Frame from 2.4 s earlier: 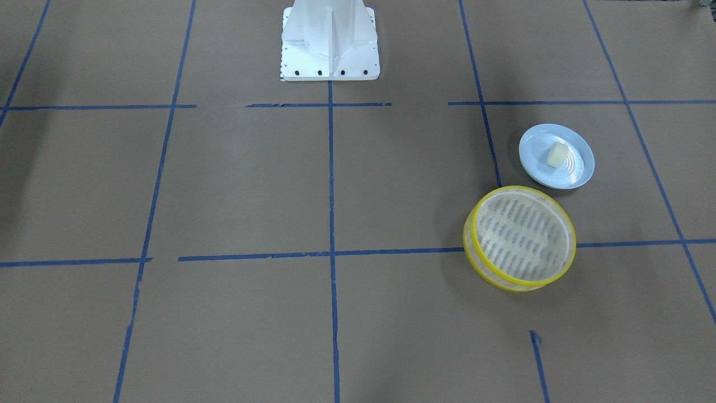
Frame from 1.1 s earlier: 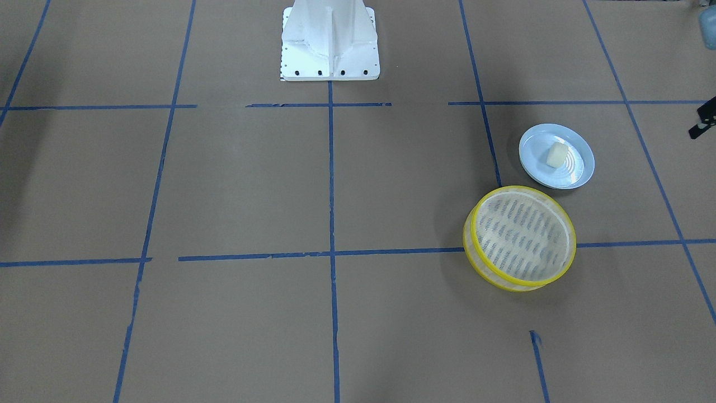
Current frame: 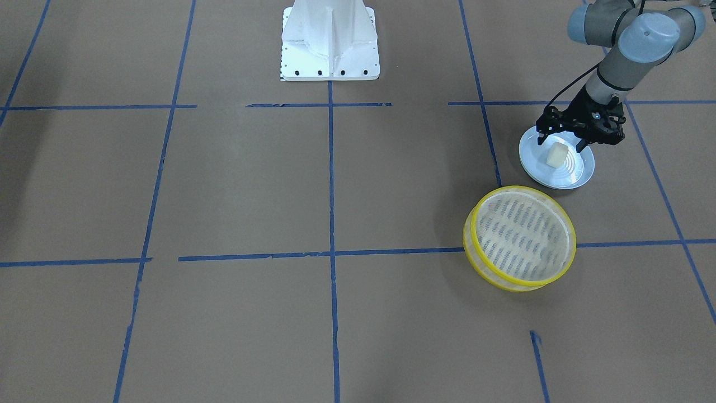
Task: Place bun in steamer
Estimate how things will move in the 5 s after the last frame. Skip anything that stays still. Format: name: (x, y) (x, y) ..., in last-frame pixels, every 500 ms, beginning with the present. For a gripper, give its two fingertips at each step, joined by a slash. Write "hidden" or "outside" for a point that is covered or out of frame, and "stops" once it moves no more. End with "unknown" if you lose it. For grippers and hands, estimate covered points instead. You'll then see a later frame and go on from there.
white bun: (556, 156) (556, 156) (556, 156) (556, 155) (557, 153) (556, 162) (554, 196) (544, 215) (528, 222) (515, 228) (515, 228)
robot's left gripper: (576, 150)/(540, 143) (576, 156)/(541, 148) (577, 161)/(544, 153) (573, 163)/(544, 156) (562, 162)/(552, 159) (565, 160)/(555, 158) (567, 200)/(555, 199) (529, 220)/(517, 221) (516, 224)/(504, 224) (518, 228)/(504, 229) (523, 230)/(506, 231)

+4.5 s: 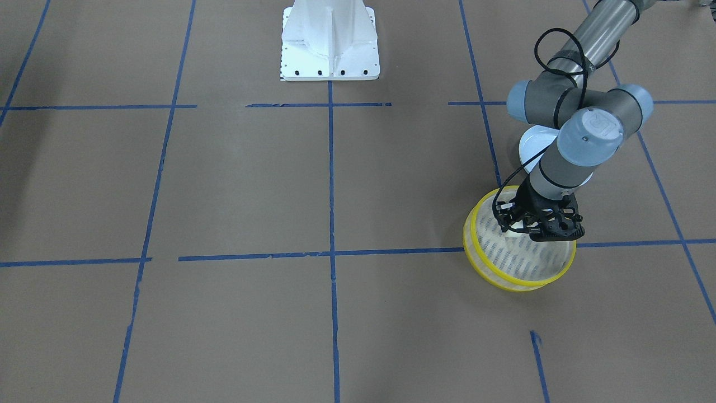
robot's left gripper: (518, 228)/(504, 228) (522, 230)/(505, 231) (532, 229)/(503, 230) (564, 226)/(522, 226) (682, 179)/(639, 173) outside outside outside stops

